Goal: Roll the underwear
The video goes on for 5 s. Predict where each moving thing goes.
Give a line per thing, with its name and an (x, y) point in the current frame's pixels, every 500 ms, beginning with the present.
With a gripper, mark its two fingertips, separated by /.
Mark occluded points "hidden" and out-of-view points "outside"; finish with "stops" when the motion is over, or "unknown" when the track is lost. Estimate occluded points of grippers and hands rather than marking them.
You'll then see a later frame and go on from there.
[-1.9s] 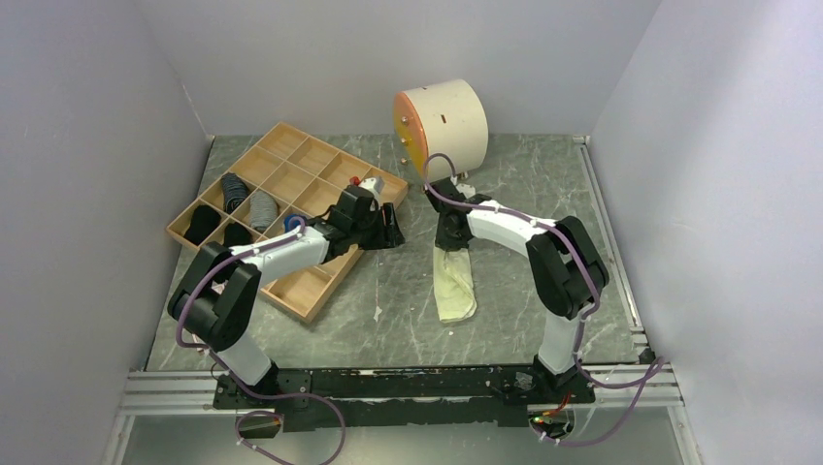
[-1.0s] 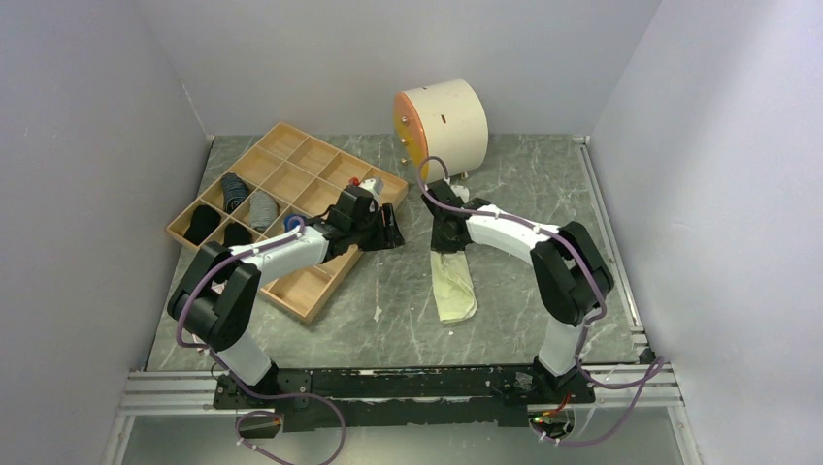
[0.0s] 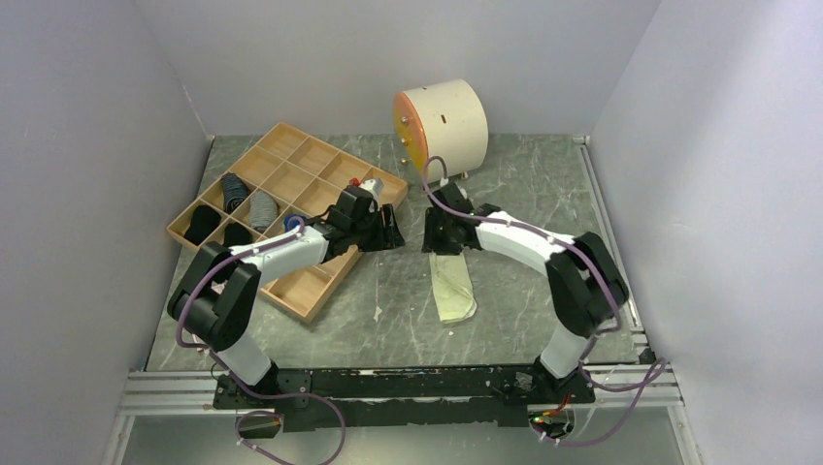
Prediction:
pale yellow underwear: (451, 279) (451, 279) (451, 279) (451, 279) (452, 283) (454, 287) (463, 275) (471, 263) stops
robot's left gripper: (386, 245)/(404, 242) (427, 226)/(441, 226) (447, 238)/(457, 239) (441, 243)/(451, 245) (411, 218)/(430, 218) (385, 213)/(407, 210) (398, 216)/(419, 215) (469, 218)/(485, 231) (460, 237)/(471, 252) (448, 265)/(455, 272) (446, 289)/(455, 293)
robot's right gripper: (424, 250)/(437, 251) (450, 266)/(451, 267) (442, 270)/(443, 270) (441, 276)/(445, 277) (417, 279)/(430, 280) (414, 297)/(431, 295) (462, 283)/(482, 288) (476, 279)/(500, 295) (488, 268)/(508, 290) (482, 244)/(504, 260) (470, 224)/(490, 234)

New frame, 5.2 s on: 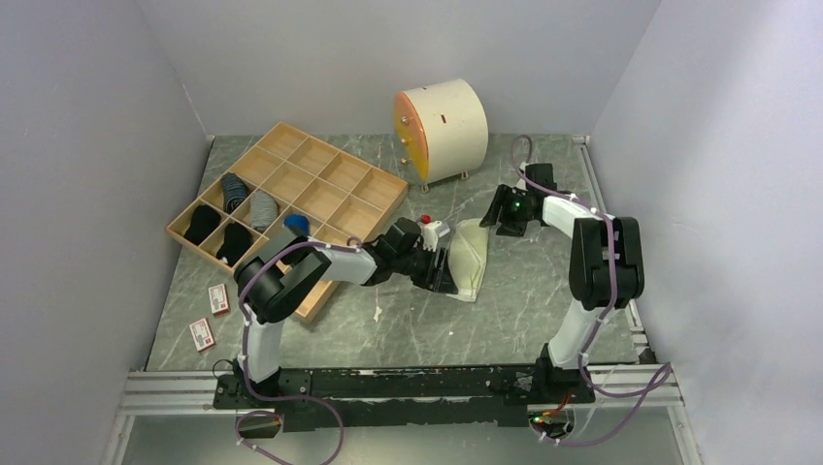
robot's left gripper: (445, 287)/(456, 291) (438, 283)/(451, 288) (429, 271)/(446, 277) (419, 264)/(436, 268) (419, 265)/(436, 269) (421, 267)/(437, 271) (437, 286)/(452, 290) (444, 284)/(457, 286) stops
robot's right gripper: (481, 225)/(496, 231) (480, 225)/(482, 226) (477, 220)/(490, 228) (469, 279)/(484, 292) (466, 286)/(476, 296) stops

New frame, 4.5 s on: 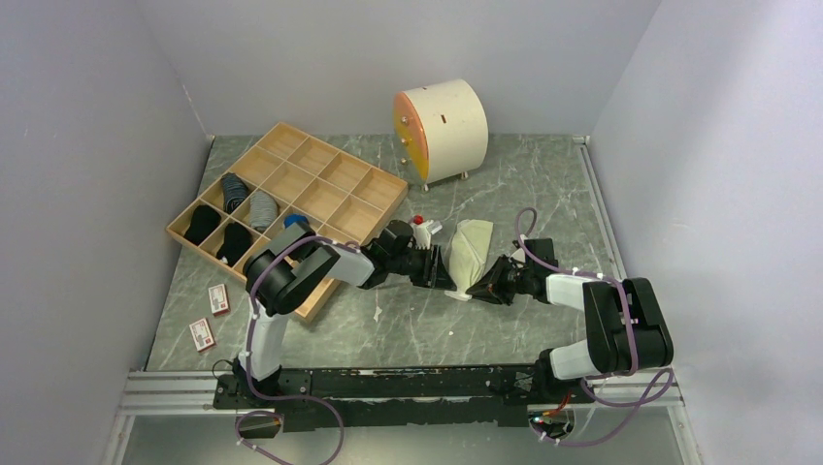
pale yellow underwear: (468, 259) (462, 261) (456, 262) (442, 265) (433, 266) (433, 266) (433, 266) (433, 266) (433, 267) (428, 277) (425, 283)
robot's left gripper: (449, 288)/(456, 289) (450, 287)/(451, 287) (445, 287)/(446, 287) (412, 288)/(412, 288) (405, 291)/(405, 291) (403, 292)/(403, 292) (403, 292)/(403, 292) (402, 292)/(403, 292) (401, 292)/(404, 292) (391, 280)/(402, 279) (383, 272)/(396, 272)
robot's right gripper: (468, 292)/(470, 294) (466, 290)/(470, 294) (472, 271)/(486, 277) (434, 277)/(445, 260) (425, 313)/(424, 291) (422, 315)/(419, 295) (414, 313)/(412, 299) (415, 308)/(413, 299) (412, 304)/(412, 304) (404, 311)/(404, 311) (412, 319)/(413, 319)

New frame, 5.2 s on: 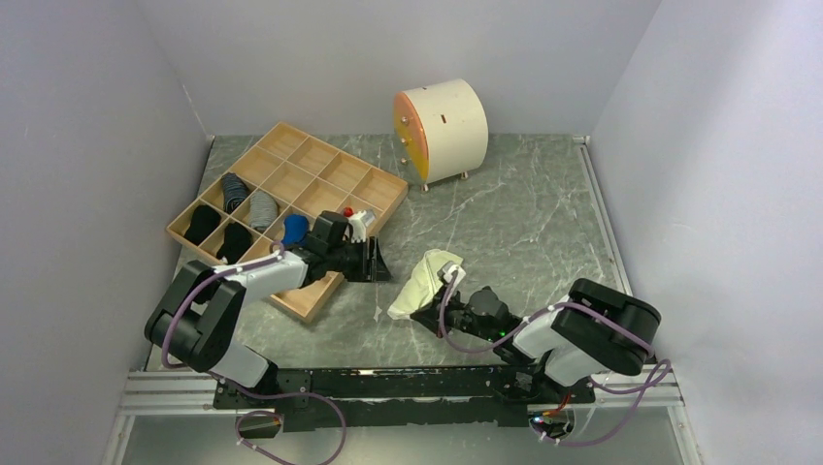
robot's left gripper: (381, 279)/(393, 279) (382, 283)/(394, 283) (390, 292)/(400, 296) (405, 295)/(414, 302) (408, 290)/(419, 308) (415, 290)/(420, 308) (418, 297)/(420, 305) (419, 293)/(419, 293) stops
robot's right gripper: (411, 313)/(412, 313) (424, 305)/(424, 305) (428, 305)/(428, 305) (430, 304)/(430, 304) (430, 303)/(430, 303) (430, 302)/(430, 302) (430, 302)/(430, 302) (430, 298)/(433, 299) (437, 289)/(444, 284) (410, 319)/(415, 294) (424, 320)/(423, 299)

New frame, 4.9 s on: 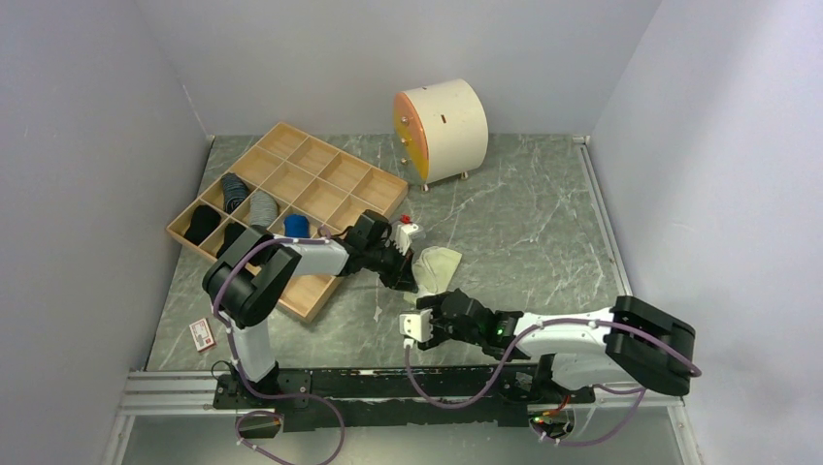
pale yellow underwear: (432, 275) (432, 275) (431, 276) (420, 281) (410, 285) stops
robot's left gripper: (417, 290)/(417, 290) (417, 290)/(417, 291) (401, 273)/(413, 279) (374, 261)/(390, 266) (368, 299)/(385, 303) (371, 306)/(389, 310) (388, 299)/(398, 300) (392, 300)/(392, 300) (391, 301)/(391, 301) (378, 297)/(394, 296) (385, 295)/(386, 295)
robot's right gripper: (424, 321)/(423, 299) (424, 306)/(424, 299) (422, 303)/(422, 303) (410, 304)/(410, 303) (399, 314)/(399, 314) (399, 315)/(399, 315) (399, 316)/(400, 314) (402, 327)/(404, 306) (397, 313)/(397, 310) stops

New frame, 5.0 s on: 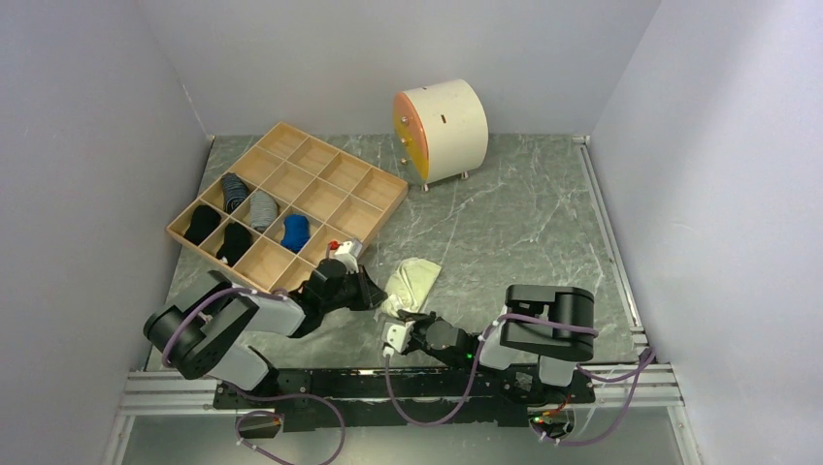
robot's left gripper: (385, 295)/(386, 295) (372, 297)/(383, 297) (359, 293)/(383, 297) (368, 300)/(386, 307) (378, 300)/(394, 306) (387, 295)/(394, 297) (390, 293)/(397, 295) (392, 294)/(398, 296) (393, 294)/(399, 297) (393, 295)/(400, 297) (390, 292)/(408, 297)
robot's right gripper: (395, 314)/(395, 314) (392, 315)/(392, 315) (390, 317)/(390, 316) (397, 315)/(397, 315) (398, 312)/(399, 312) (398, 308)/(403, 308) (415, 280)/(438, 270) (409, 310)/(419, 291) (396, 319)/(400, 299) (396, 314)/(398, 308) (399, 313)/(400, 311)

